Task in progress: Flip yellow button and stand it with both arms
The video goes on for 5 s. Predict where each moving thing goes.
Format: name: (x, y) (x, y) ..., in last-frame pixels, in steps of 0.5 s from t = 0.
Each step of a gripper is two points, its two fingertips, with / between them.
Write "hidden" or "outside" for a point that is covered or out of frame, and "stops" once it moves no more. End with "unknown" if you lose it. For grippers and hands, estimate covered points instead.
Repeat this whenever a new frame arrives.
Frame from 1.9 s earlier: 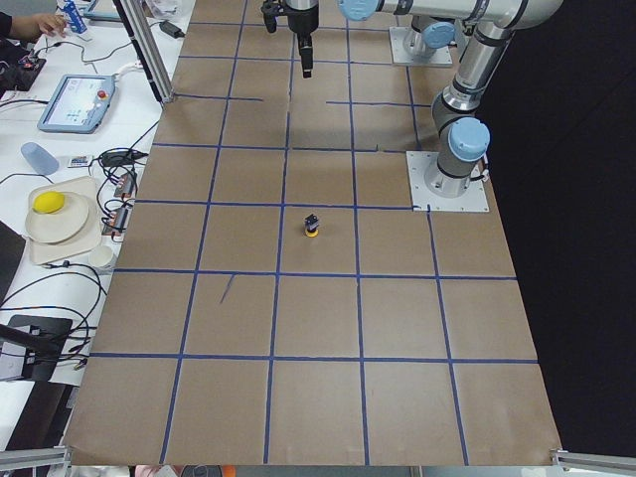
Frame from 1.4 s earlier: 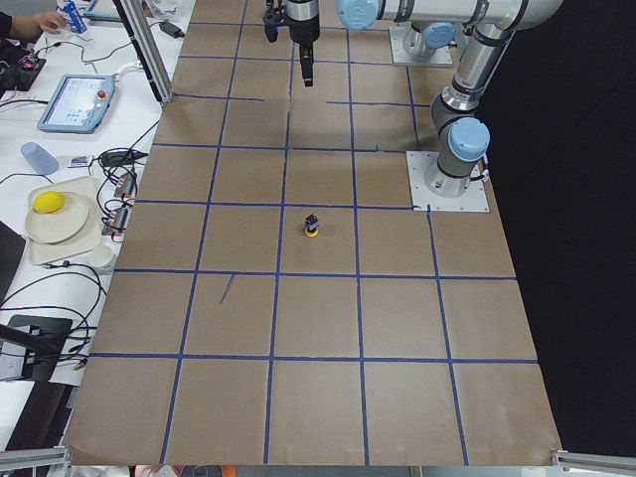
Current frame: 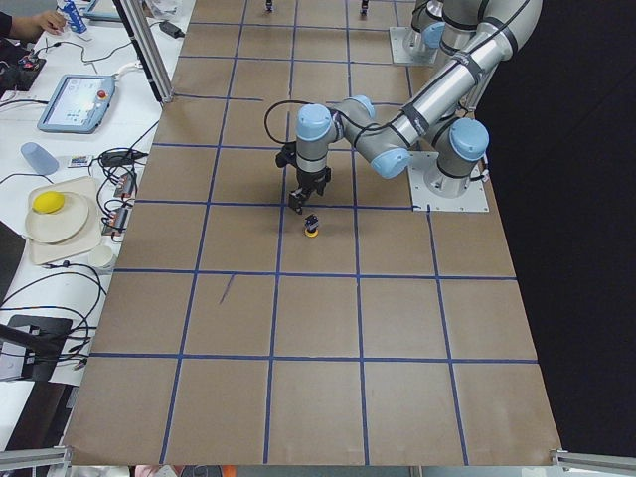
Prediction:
robot's left gripper: (301, 214)/(320, 196) (304, 228)/(322, 210) (305, 231)/(321, 215) (305, 231)/(319, 218) (305, 225)/(314, 218) (300, 186)/(308, 178) (310, 118)/(316, 107) (321, 60)/(324, 48) (325, 21)/(326, 7) outside outside

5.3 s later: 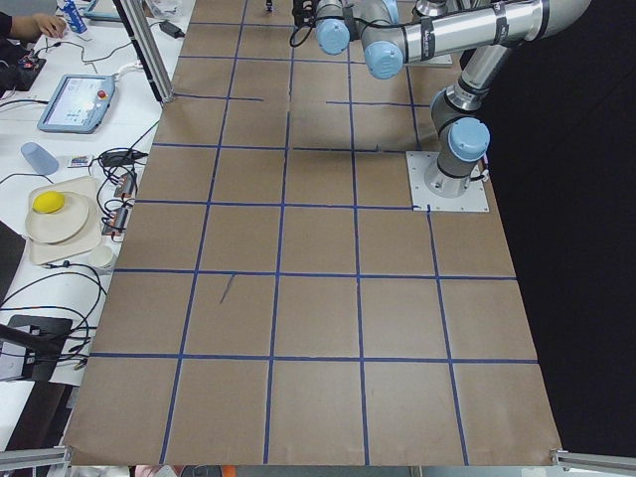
robot's left gripper: outside outside outside outside outside outside outside outside (320, 10)/outside (309, 47)/(311, 15) (304, 82)/(307, 57)

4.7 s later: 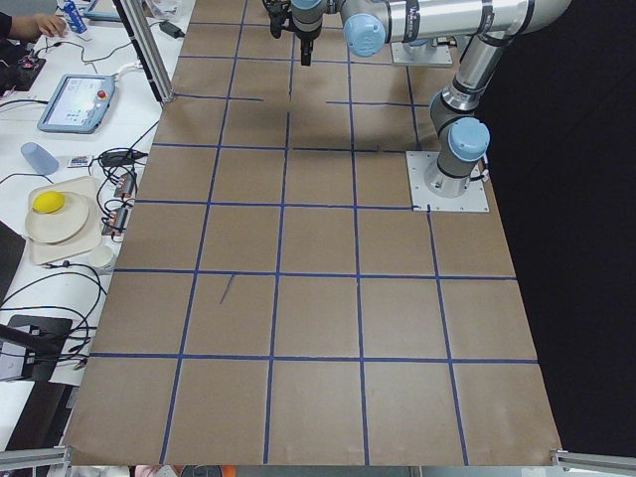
robot's left gripper: (306, 65)/(308, 36) (303, 91)/(307, 69) (303, 94)/(306, 75) (305, 93)/(307, 74) (306, 85)/(307, 66) (304, 84)/(305, 65) (308, 78)/(309, 58) (309, 76)/(309, 56) (301, 89)/(299, 71) (305, 86)/(302, 69) (309, 83)/(305, 65)
robot's right gripper: outside outside outside outside outside outside (313, 3)/(320, 2) (311, 2)/(319, 2) (311, 5)/(319, 4) (312, 5)/(324, 4) outside

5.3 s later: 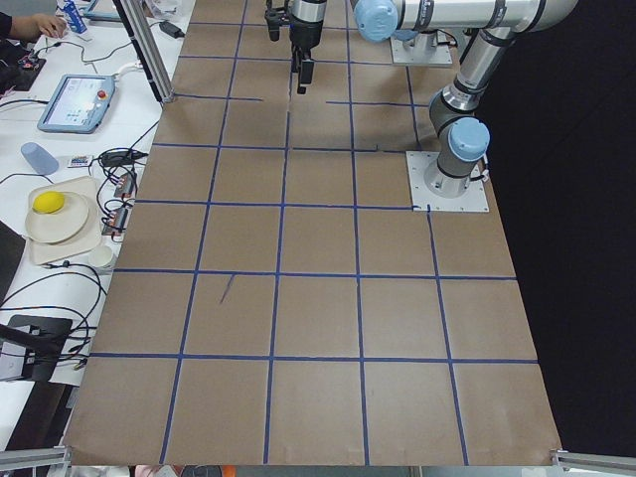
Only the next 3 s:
robot's left gripper: (302, 94)/(296, 75) (296, 109)/(288, 89) (295, 105)/(291, 86) (304, 95)/(300, 76) (314, 77)/(313, 57) (311, 74)/(310, 55) (302, 75)/(302, 55)

